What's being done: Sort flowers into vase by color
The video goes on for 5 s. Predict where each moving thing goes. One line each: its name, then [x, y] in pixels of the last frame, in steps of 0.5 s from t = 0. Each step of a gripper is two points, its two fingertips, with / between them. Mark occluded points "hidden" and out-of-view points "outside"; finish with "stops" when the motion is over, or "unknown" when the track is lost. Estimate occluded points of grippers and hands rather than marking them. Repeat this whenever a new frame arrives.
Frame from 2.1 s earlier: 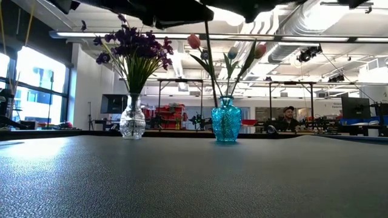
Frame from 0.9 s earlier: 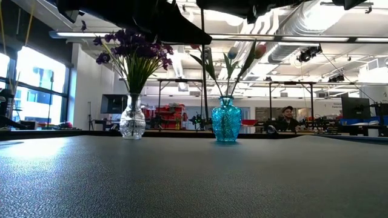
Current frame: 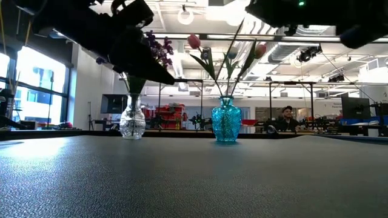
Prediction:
white tulip with green stem: [241, 25] [228, 29] [229, 59] [230, 78] stops
left gripper: [174, 79]/[173, 84] [176, 77]/[175, 81] [174, 70]/[172, 75] [160, 37]/[158, 45] [133, 16]/[132, 24] [118, 11]/[119, 22] [120, 9]/[122, 20] [126, 8]/[128, 18] [132, 7]/[134, 16] [117, 22]/[117, 28] [101, 37]/[100, 41]
right gripper: [246, 8]/[247, 12] [225, 24]/[226, 28] [227, 43]/[229, 47] [237, 27]/[242, 33] [273, 4]/[275, 8] [299, 3]/[300, 7] [306, 15]/[307, 19] [308, 30]/[309, 35] [311, 45]/[312, 50] [309, 47]/[310, 51] [308, 48]/[308, 52]

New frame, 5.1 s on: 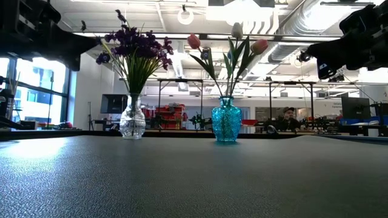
left gripper: [98, 40]/[97, 44] [93, 39]/[92, 43] [88, 38]/[87, 42] [88, 38]/[86, 42] [87, 38]/[86, 42] [90, 33]/[89, 38] stops

